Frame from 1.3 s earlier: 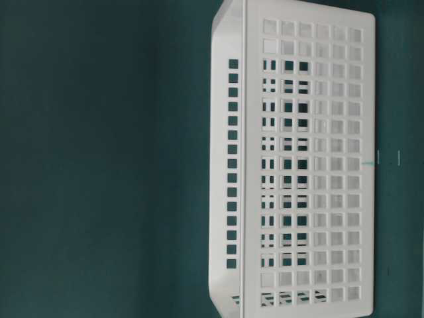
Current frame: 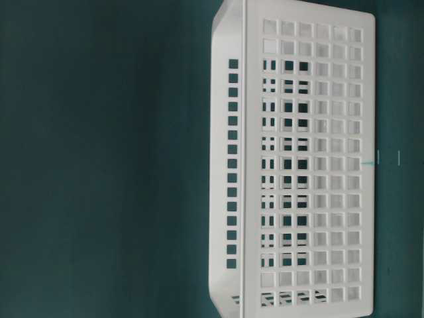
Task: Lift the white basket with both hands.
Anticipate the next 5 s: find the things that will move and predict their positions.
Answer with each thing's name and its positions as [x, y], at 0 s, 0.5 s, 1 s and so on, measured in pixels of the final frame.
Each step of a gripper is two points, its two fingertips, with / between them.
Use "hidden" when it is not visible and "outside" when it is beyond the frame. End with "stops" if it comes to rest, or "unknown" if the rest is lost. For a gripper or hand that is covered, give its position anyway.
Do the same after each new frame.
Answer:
left gripper: outside outside outside outside [213, 276]/[210, 272] [229, 276]/[226, 273] [263, 282]/[260, 278] [277, 279]/[274, 276] [283, 301]/[282, 293] [284, 317]/[284, 306] [279, 317]/[280, 310]
right gripper: outside outside outside outside [231, 38]/[229, 41] [246, 46]/[244, 49] [268, 59]/[266, 62] [283, 55]/[280, 59] [283, 27]/[288, 47] [279, 6]/[289, 38] [274, 3]/[283, 34]

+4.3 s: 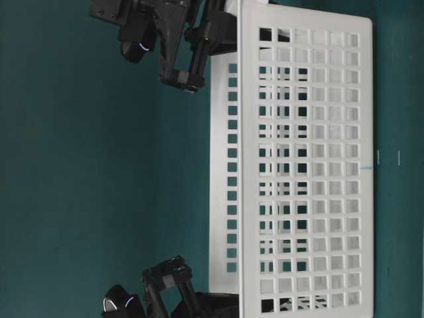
white plastic basket: [290, 166] [287, 164] [284, 162] [283, 160] [293, 160] [311, 161] [334, 162] [348, 163] [354, 163] stops
left gripper: [286, 317]/[286, 305] [281, 317]/[281, 309] [276, 317]/[277, 312] [272, 317]/[274, 316] [277, 317]/[278, 317] [296, 317]/[297, 317] [329, 317]/[330, 317] [350, 317]/[351, 317] [358, 317]/[358, 317] [357, 317]/[356, 317] [357, 317]/[354, 317]
right gripper: [282, 7]/[291, 39] [276, 4]/[285, 36] [271, 2]/[279, 32] [269, 0]/[276, 26] [282, 0]/[290, 11] [302, 0]/[309, 0] [328, 0]/[336, 0] [345, 0]/[353, 0] [352, 3]/[359, 3] [359, 10]/[363, 12] [365, 16]/[367, 20]

